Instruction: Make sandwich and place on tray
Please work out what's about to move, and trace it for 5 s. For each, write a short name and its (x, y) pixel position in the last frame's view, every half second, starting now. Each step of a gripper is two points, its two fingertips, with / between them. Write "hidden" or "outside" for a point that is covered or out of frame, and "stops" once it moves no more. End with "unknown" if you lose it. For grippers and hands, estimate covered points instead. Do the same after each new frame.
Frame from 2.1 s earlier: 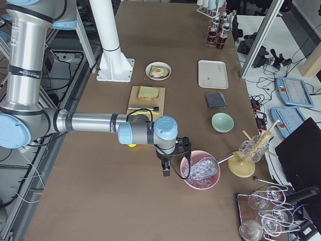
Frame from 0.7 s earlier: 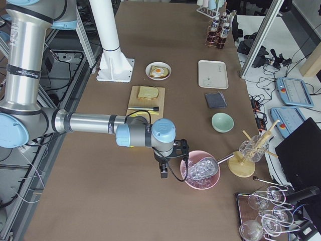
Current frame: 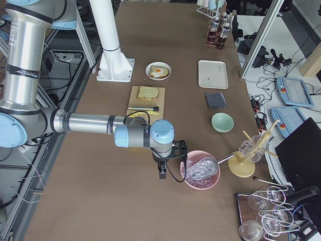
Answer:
robot's right gripper: (161, 157)/(162, 175) (159, 157)/(160, 175) (156, 148)/(158, 165) (160, 128)/(160, 144) (160, 107)/(157, 121) (154, 93)/(152, 105) (150, 86)/(148, 96) (149, 90)/(147, 99) (149, 93)/(148, 101) stops

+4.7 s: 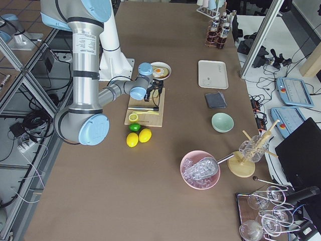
plain bread slice: (148, 92) (148, 92) (150, 91) (153, 89) (155, 83) (157, 77) (159, 73) (159, 71) stops
robot's right gripper: (149, 95)/(148, 101) (148, 95)/(147, 100) (147, 95)/(147, 96) (150, 92)/(150, 93) (153, 84)/(153, 85) (156, 76)/(156, 77) (155, 73)/(155, 73) (156, 69)/(156, 70) (158, 69)/(158, 69) stops

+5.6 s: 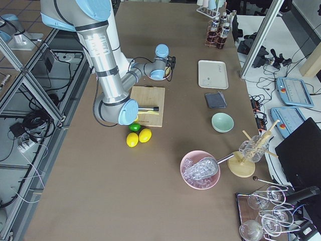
robot's left gripper: outside outside outside outside/(169, 1) (170, 5)/(168, 7) (170, 15)/(169, 16) (169, 25)/(168, 28) (166, 39)/(165, 41) (164, 51)/(162, 53) (160, 57)/(159, 59) (159, 61)/(158, 63)
robot's right gripper: (159, 67)/(159, 72) (159, 63)/(158, 74) (164, 65)/(162, 77) (168, 76)/(165, 88) (168, 92)/(166, 105) (167, 107)/(166, 121) (169, 123)/(170, 138) (166, 137)/(169, 154) (163, 141)/(166, 157) stops

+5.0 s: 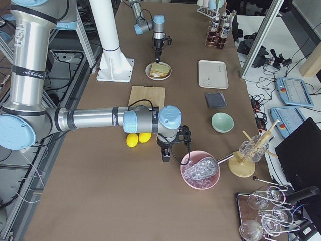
plain bread slice: (160, 69) (160, 69) (160, 69) (167, 67) (177, 65) (188, 62) (200, 64) (210, 67) (212, 68) (214, 69) (216, 70)
round white plate: (158, 71) (158, 71) (158, 71) (165, 69) (175, 67) (186, 65) (197, 66) (207, 70) (210, 71) (212, 72) (213, 72)
bread slice with fried egg: (159, 72) (159, 72) (159, 72) (166, 70) (176, 68) (187, 66) (198, 68) (208, 71) (211, 72) (213, 73) (214, 74)
robot's left gripper: (159, 61)/(158, 63) (158, 62)/(158, 64) (159, 63)/(158, 65) (159, 64)/(159, 64) (165, 62)/(165, 62) (182, 57)/(182, 57) (197, 59)/(197, 59) (204, 62)/(204, 63) (207, 63)/(207, 64) stops

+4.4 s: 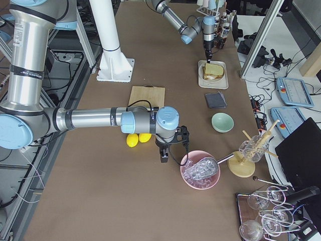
robot's left gripper: (208, 64)/(208, 64) (209, 64)/(209, 64) (209, 64)/(209, 65) (209, 64)/(210, 65) (210, 60)/(212, 62) (202, 41)/(202, 43) (192, 15)/(192, 18) outside/(183, 1) outside outside outside
robot's right gripper: (161, 142)/(163, 159) (161, 142)/(163, 158) (161, 141)/(163, 158) (161, 140)/(163, 157) (161, 140)/(163, 157) (164, 140)/(167, 156) (169, 140)/(172, 156) (173, 141)/(176, 156) (172, 142)/(175, 158) (167, 145)/(170, 161) (165, 147)/(167, 163)

